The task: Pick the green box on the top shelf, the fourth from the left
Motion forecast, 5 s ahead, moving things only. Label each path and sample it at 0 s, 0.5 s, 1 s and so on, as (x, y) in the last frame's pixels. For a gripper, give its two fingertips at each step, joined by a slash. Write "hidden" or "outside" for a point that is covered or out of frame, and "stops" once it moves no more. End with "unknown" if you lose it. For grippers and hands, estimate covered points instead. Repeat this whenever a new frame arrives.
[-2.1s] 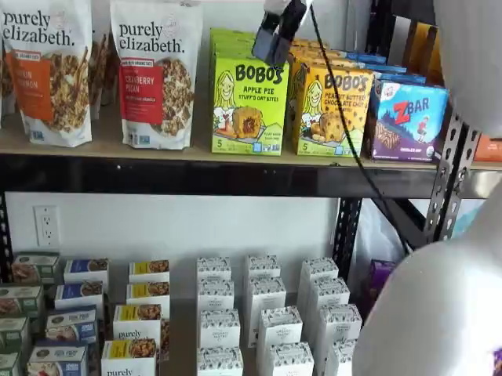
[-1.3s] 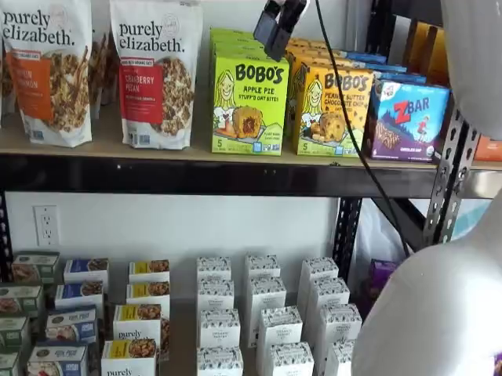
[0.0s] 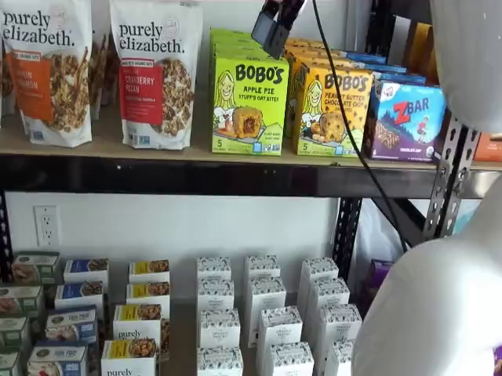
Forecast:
robot gripper: (273, 57)/(258, 39) (273, 55)/(258, 38) (271, 55)/(257, 38) (262, 58)/(251, 36) (258, 61)/(249, 38) (257, 61)/(248, 38) (256, 60)/(248, 38) (258, 63)/(249, 42) (260, 68)/(251, 48) (262, 76)/(252, 56) (261, 84)/(253, 60)

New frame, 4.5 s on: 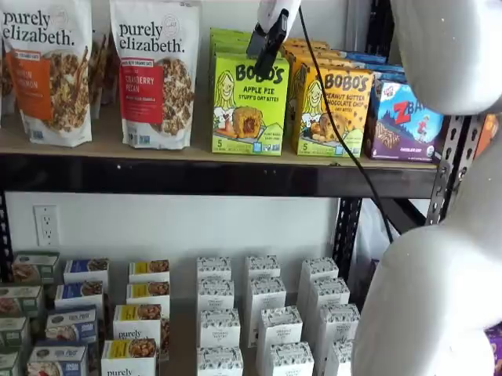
robot gripper: (262, 76)/(252, 56) (261, 84)/(253, 60) (260, 90)/(254, 64) (260, 91)/(255, 68) (259, 92)/(255, 73) (258, 92)/(256, 78) (258, 90)/(256, 79) (258, 89)/(257, 78) (259, 87)/(258, 77) (263, 87)/(261, 77) (266, 86)/(264, 76)

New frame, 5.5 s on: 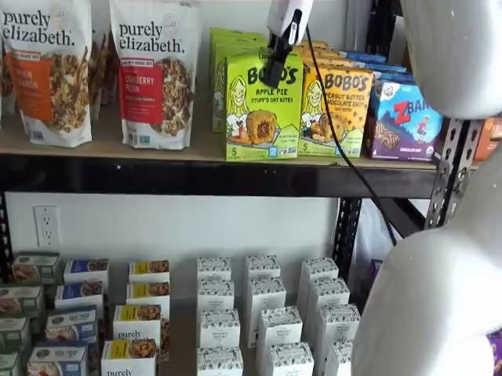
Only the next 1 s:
green Bobo's apple pie box: (263, 106) (273, 111) (282, 116)
robot gripper: (270, 85)/(267, 76) (280, 90)/(276, 80) (289, 94)/(285, 84)

